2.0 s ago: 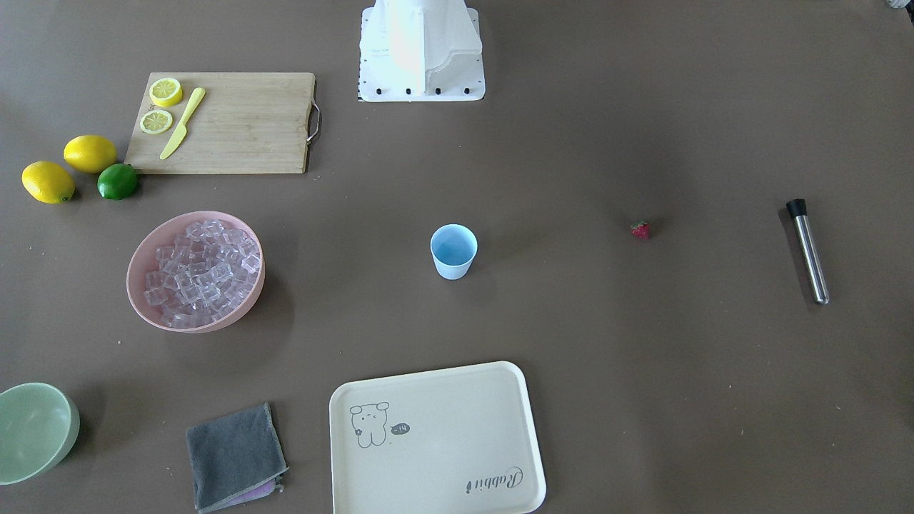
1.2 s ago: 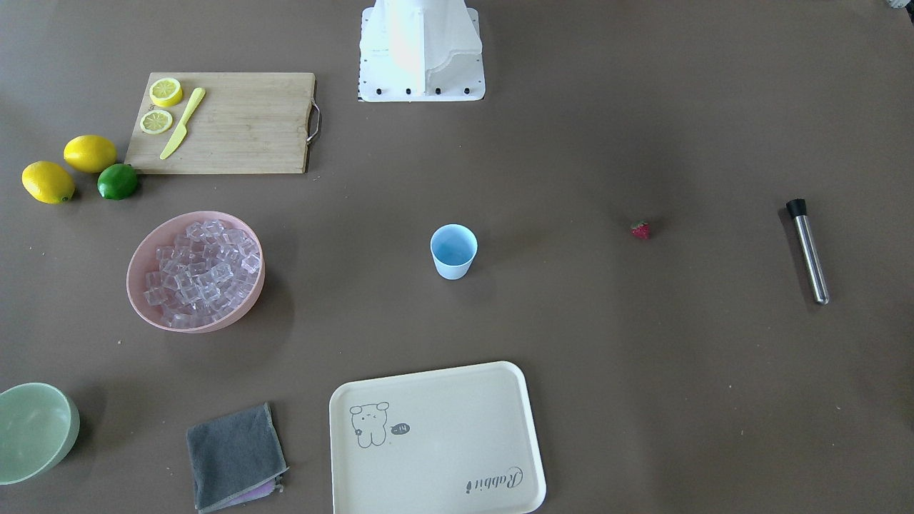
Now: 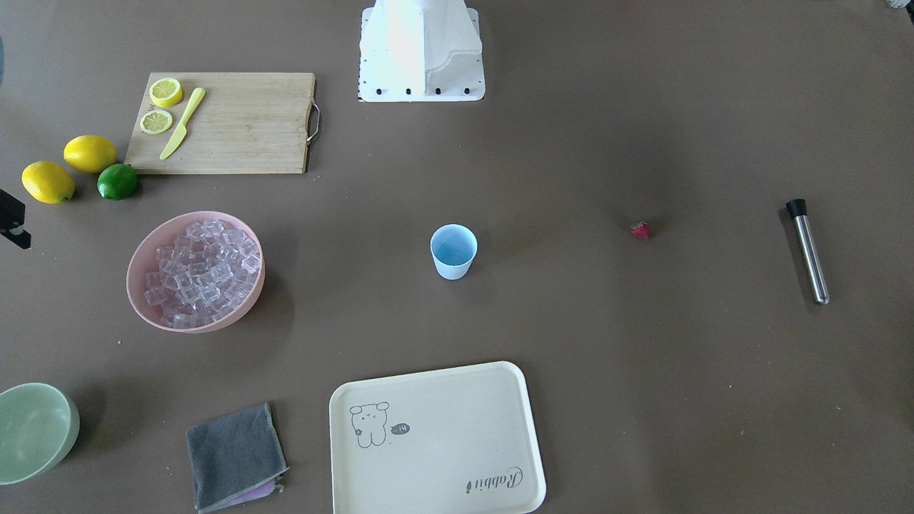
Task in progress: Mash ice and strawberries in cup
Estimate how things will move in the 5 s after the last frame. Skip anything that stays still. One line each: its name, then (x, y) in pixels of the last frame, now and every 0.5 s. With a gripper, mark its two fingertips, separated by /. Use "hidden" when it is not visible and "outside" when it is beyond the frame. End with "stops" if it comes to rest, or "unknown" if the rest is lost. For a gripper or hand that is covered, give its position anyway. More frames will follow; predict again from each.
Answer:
clear ice cube: (194, 273) (194, 273) (194, 273) (194, 273) (194, 273) hidden hidden hidden hidden (304, 267) (416, 254)
robot's right gripper: (26, 242)/outside (127, 249)/(63, 271) (175, 259)/(121, 279) (186, 267)/(144, 284) (194, 272)/(156, 286) (194, 274)/(164, 286) (193, 277)/(169, 286) (188, 279)/(173, 285) (199, 285)/(183, 291) (322, 263)/(307, 266) (446, 252)/(431, 254)

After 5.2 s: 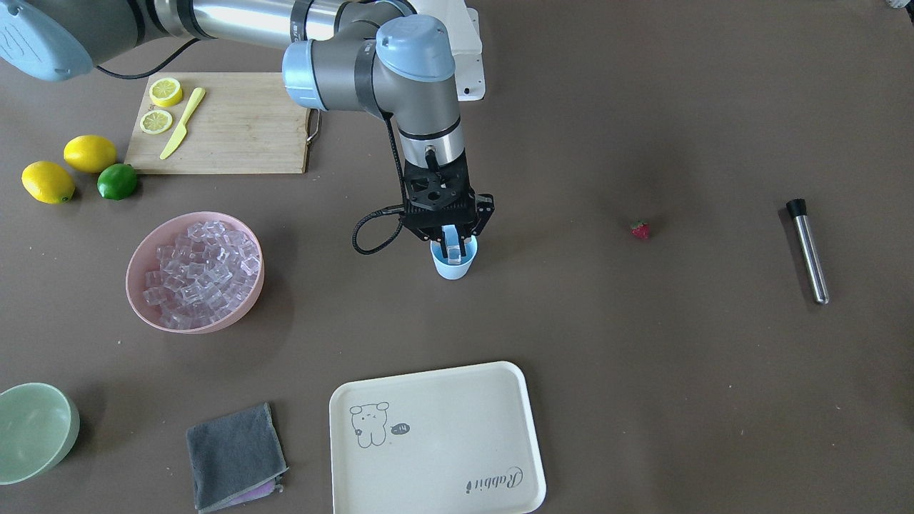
robot's right gripper: (462, 255)/(448, 256) (469, 251)/(455, 253) (468, 244)/(445, 247) (424, 240)/(369, 247) (284, 282)/(222, 290) (245, 297)/(183, 306) (225, 296)/(165, 315) (228, 291)/(178, 308) (224, 292)/(190, 304) stops

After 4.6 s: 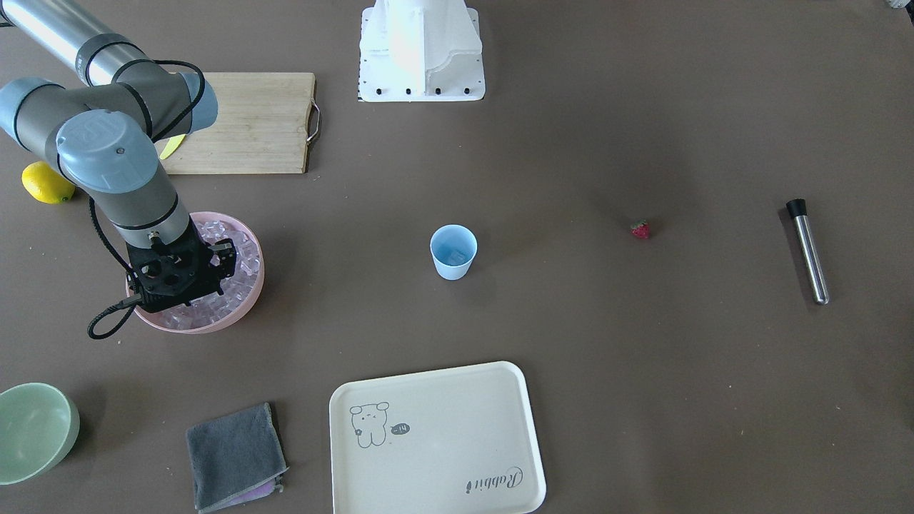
clear ice cube: (210, 293) (210, 293) (209, 292) (208, 290) (248, 277) (328, 257) (395, 242) (449, 233) (451, 247) (453, 257) (453, 257)
robot's right gripper: (220, 291)/(190, 301) (227, 288)/(198, 298) (224, 288)/(201, 296) (217, 289)/(199, 295) (238, 274)/(220, 280) (364, 257)/(346, 261) (446, 235)/(429, 238) (458, 233)/(442, 236) (464, 240)/(447, 242) (468, 237)/(420, 244) (398, 256)/(340, 264)

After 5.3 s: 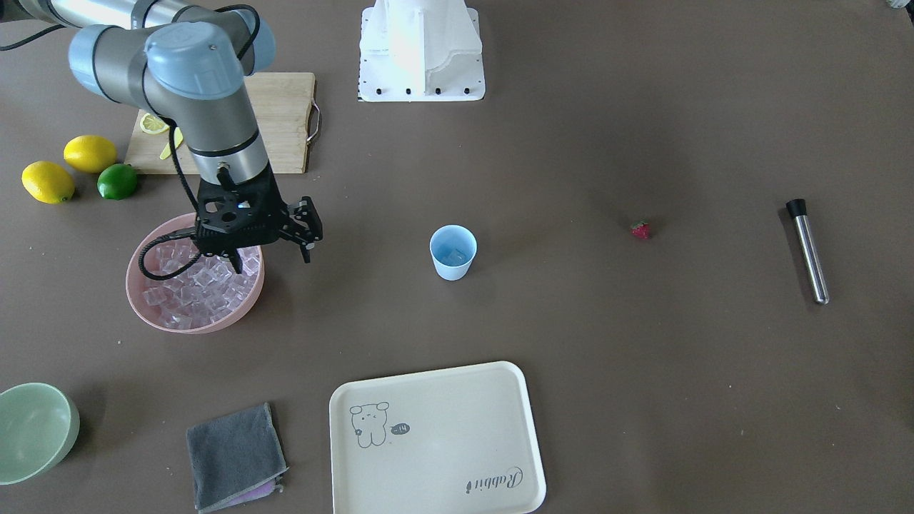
robot's right gripper: (309, 261)/(248, 270) (214, 269)/(154, 278) (206, 275)/(150, 283) (215, 279)/(163, 287) (213, 286)/(174, 292) (205, 290)/(189, 292) (198, 291)/(195, 292) (211, 291)/(167, 298) (213, 295)/(167, 302) (214, 295)/(175, 302) (202, 298)/(186, 300)

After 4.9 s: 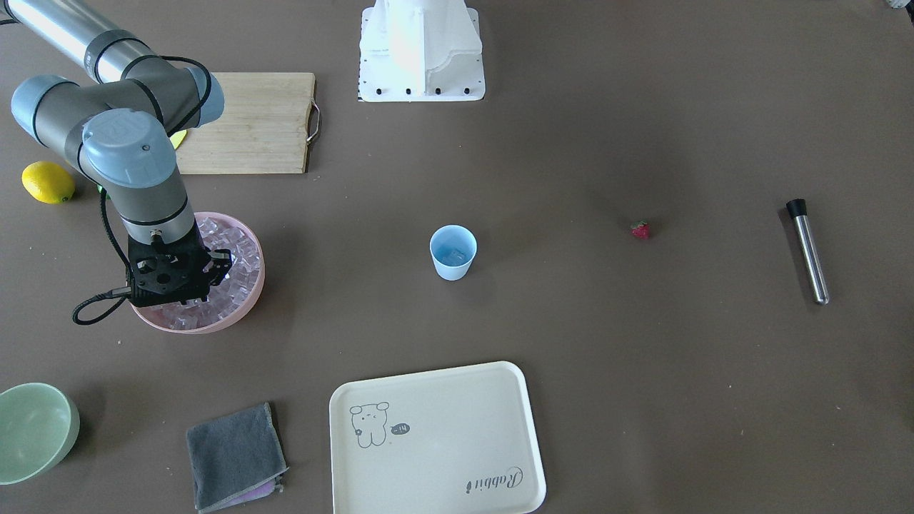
clear ice cube: (194, 298) (219, 289) (256, 278) (403, 250) (452, 241) (455, 245) (455, 251) stops
robot's left gripper: outside outside outside outside outside outside outside outside/(899, 221) (853, 232)/(796, 223) (781, 228)/(729, 218) (760, 228)/(709, 218)
robot's right gripper: (204, 297)/(185, 300) (201, 294)/(185, 297) (265, 278)/(249, 281) (409, 252)/(394, 254) (463, 245)/(449, 247) (465, 244)/(451, 246) (444, 248)/(404, 255) (339, 248)/(280, 259) (166, 249)/(99, 264) outside outside

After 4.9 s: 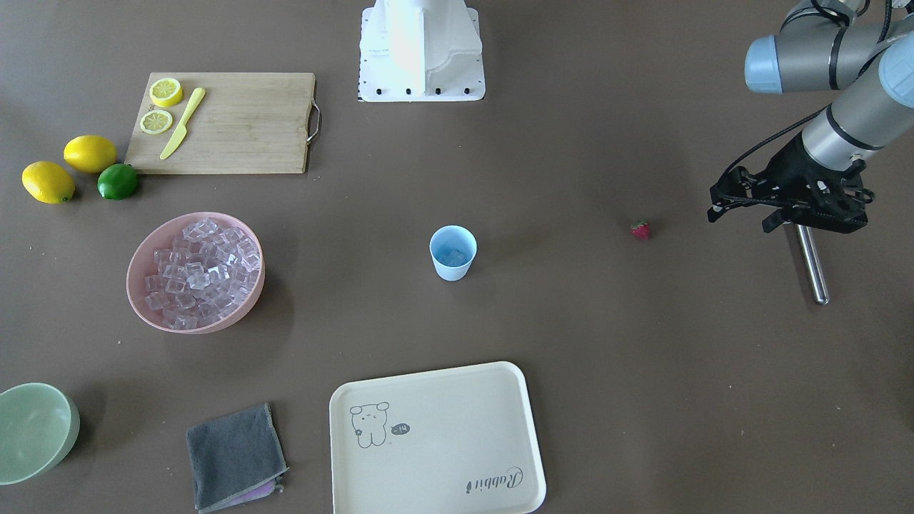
red strawberry: (640, 230) (640, 230) (640, 230) (640, 230) (640, 230) (640, 230) (640, 230) (639, 230) (638, 230) (617, 236) (588, 246)
robot's left gripper: (762, 228)/(712, 218) (753, 230)/(703, 220) (715, 232)/(667, 221) (688, 236)/(642, 225) (687, 237)/(640, 227) (688, 237)/(641, 228) (675, 237)/(632, 228) (665, 236)/(625, 226) (649, 234)/(628, 229) (640, 236)/(623, 231) (580, 247)/(561, 243)

